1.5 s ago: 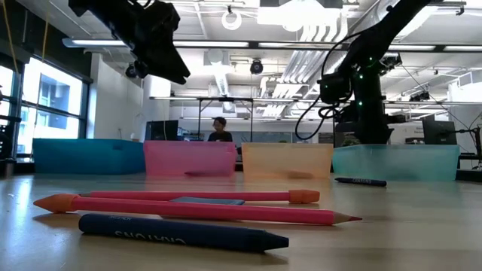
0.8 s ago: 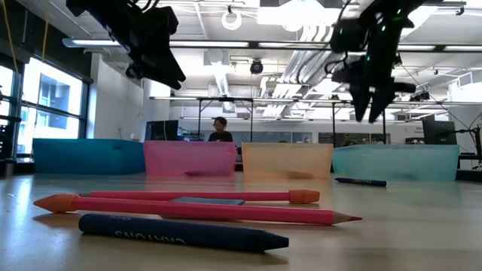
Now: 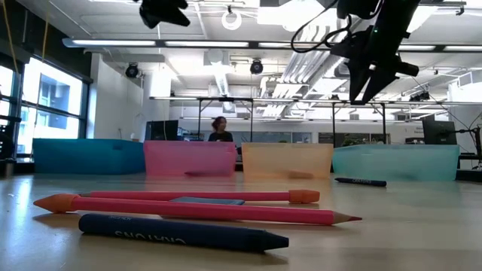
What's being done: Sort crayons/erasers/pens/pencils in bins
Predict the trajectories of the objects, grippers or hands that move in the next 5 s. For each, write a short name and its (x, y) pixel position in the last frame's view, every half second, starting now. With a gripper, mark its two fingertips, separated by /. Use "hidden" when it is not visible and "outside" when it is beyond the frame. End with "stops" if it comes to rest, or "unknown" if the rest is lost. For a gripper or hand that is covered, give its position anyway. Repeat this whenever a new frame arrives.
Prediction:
pink pencil with orange eraser cap: (198, 210) (198, 210) (198, 210) (198, 210) (198, 210) (198, 210) (198, 210) (198, 210) (196, 184) (196, 121) (203, 67)
robot's left gripper: (190, 26)/(188, 12) (166, 45)/(157, 24) (139, 91)/(125, 73) (132, 94)/(116, 75) (112, 138)/(85, 127) (103, 171)/(69, 167) (81, 213)/(30, 227) (80, 217)/(60, 224) (62, 218)/(58, 219) (88, 142)/(86, 141) (157, 78)/(157, 78)

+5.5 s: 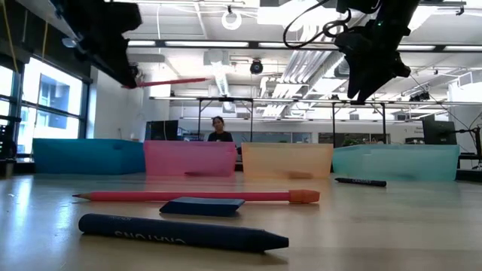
pink pencil with orange eraser cap: (166, 83) (129, 93) (112, 114) (109, 136) hidden hidden hidden hidden hidden hidden hidden
dark crayon: (361, 181) (361, 181) (361, 181) (361, 181) (361, 181) (361, 181) (361, 181) (361, 181) (361, 181) (361, 181) (345, 175)
robot's left gripper: (137, 88)/(137, 88) (97, 91)/(98, 91) (80, 122)/(80, 122) (81, 134)/(82, 134) (92, 145)/(93, 145) (89, 150)/(93, 151) (90, 148)/(98, 149) (123, 115)/(131, 114) (140, 95)/(147, 92) stops
robot's right gripper: (351, 99)/(359, 103) (343, 96)/(353, 101) (326, 87)/(335, 93) (320, 77)/(330, 86) (323, 71)/(333, 81) (332, 103)/(344, 110) (349, 138)/(361, 142) (365, 170)/(377, 170) (368, 187)/(380, 185) (375, 189)/(377, 189) (369, 185)/(369, 185)

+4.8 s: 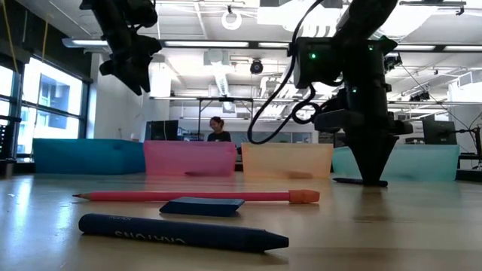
dark crayon: (361, 181) (320, 165) (280, 148) (249, 105) (220, 55) (210, 35) (211, 36) (211, 41) (210, 46) (209, 50) (198, 94)
robot's left gripper: (141, 94)/(148, 92) (146, 93)/(153, 87) (154, 88)/(160, 78) (177, 68)/(176, 52) (193, 48)/(188, 29) (213, 42)/(214, 19) (221, 43)/(222, 32) (221, 39)/(221, 37) (221, 39)/(221, 38) (219, 44)/(219, 43) (198, 87)/(199, 86)
robot's right gripper: (375, 188)/(375, 188) (347, 177)/(347, 178) (292, 156)/(292, 157) (227, 98)/(228, 98) (207, 41)/(207, 42) (209, 36)/(209, 36) (209, 39)/(209, 40) (210, 47)/(211, 47) (211, 48)/(211, 49) (213, 57)/(217, 68) (213, 63)/(219, 79)

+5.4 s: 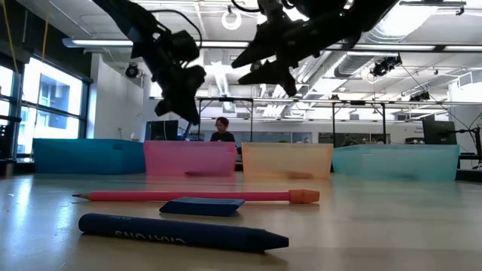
robot's left gripper: (197, 122)/(198, 121) (194, 145)/(195, 145) (193, 146)/(197, 144) (198, 131)/(205, 126) (209, 83)/(214, 75) (214, 76)/(219, 68) (213, 77)/(218, 70) (212, 78)/(217, 71) (207, 80)/(212, 73) (190, 85)/(195, 79) (189, 84)/(193, 78)
robot's right gripper: (232, 67)/(238, 81) (275, 66)/(281, 83) (370, 80)/(370, 100) outside/(475, 106) outside outside outside outside outside outside outside

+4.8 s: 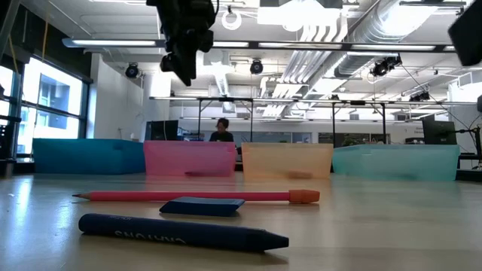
light teal pen: hidden (426, 102) (366, 65) (369, 63) (387, 77) (385, 109) (383, 135) hidden hidden hidden hidden
robot's left gripper: (189, 85)/(193, 79) (191, 83)/(193, 76) (197, 78)/(198, 71) (205, 74)/(206, 67) (206, 71)/(209, 62) (215, 61)/(217, 51) (229, 47)/(231, 34) (229, 44)/(230, 32) (228, 49)/(231, 33) (240, 44)/(242, 28) (252, 34)/(254, 16)
robot's right gripper: outside (447, 110)/(447, 110) (353, 63)/(353, 63) (365, 61)/(365, 61) (388, 73)/(388, 73) (388, 117)/(388, 117) (382, 141)/(382, 141) (389, 161)/(389, 161) (382, 157)/(388, 155) (373, 118)/(380, 118) (362, 102)/(369, 105)

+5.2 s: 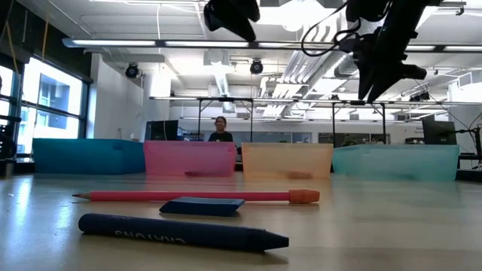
pink pencil with orange eraser cap: (197, 196) (197, 196) (197, 196) (197, 196) (197, 196) (199, 196) (190, 181) (163, 149) (138, 117) (124, 112) (113, 123)
robot's left gripper: (255, 39)/(259, 21) (277, 80)/(286, 66) (283, 129)/(296, 124) (283, 165)/(298, 167) (280, 206)/(294, 219) (284, 205)/(288, 211) (267, 198)/(267, 198) (233, 153)/(233, 153) (180, 117)/(180, 117) (159, 97)/(159, 97) (143, 119)/(143, 119)
robot's right gripper: (361, 101)/(368, 103) (362, 99)/(368, 101) (362, 99)/(369, 101) (362, 99)/(369, 101) (362, 99)/(368, 101) (362, 99)/(368, 101) (362, 99)/(369, 101) (364, 100)/(371, 102) (360, 99)/(367, 102) (350, 100)/(357, 103) (347, 100)/(353, 103)

